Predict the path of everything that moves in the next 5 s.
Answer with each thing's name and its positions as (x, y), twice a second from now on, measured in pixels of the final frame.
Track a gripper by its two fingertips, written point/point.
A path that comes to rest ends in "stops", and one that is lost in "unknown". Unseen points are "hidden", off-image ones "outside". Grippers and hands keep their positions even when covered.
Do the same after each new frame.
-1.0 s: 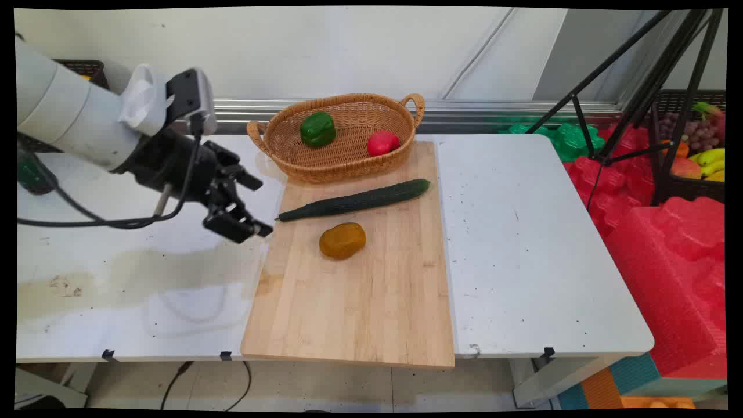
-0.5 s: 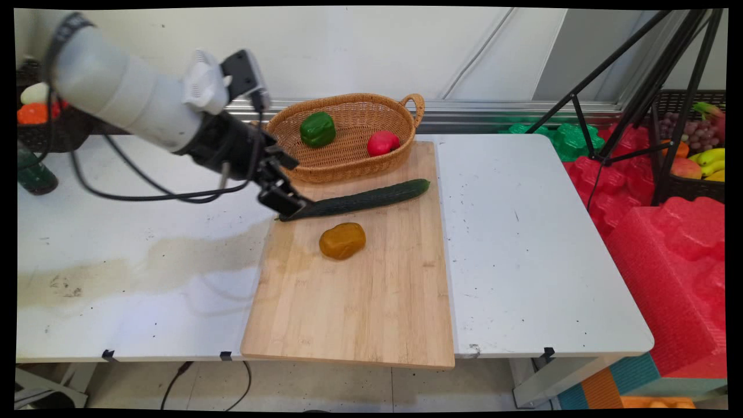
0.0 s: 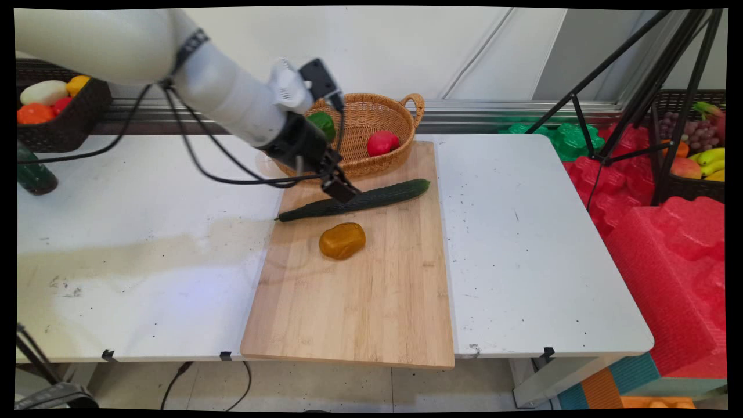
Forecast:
long dark green cucumber: (354, 201) (354, 201) (354, 201) (354, 198) (353, 190) (353, 182) (338, 138) (320, 97) (316, 82) (321, 98) (325, 111)
black robot gripper: (356, 199)/(340, 165) (369, 206)/(354, 173) (383, 213)/(367, 181) (390, 214)/(376, 184) (387, 202)/(375, 176) (384, 189)/(374, 168) (370, 136)/(358, 118) (354, 86)/(341, 71) (347, 71)/(333, 58) (353, 87)/(340, 74) (358, 101)/(346, 88)

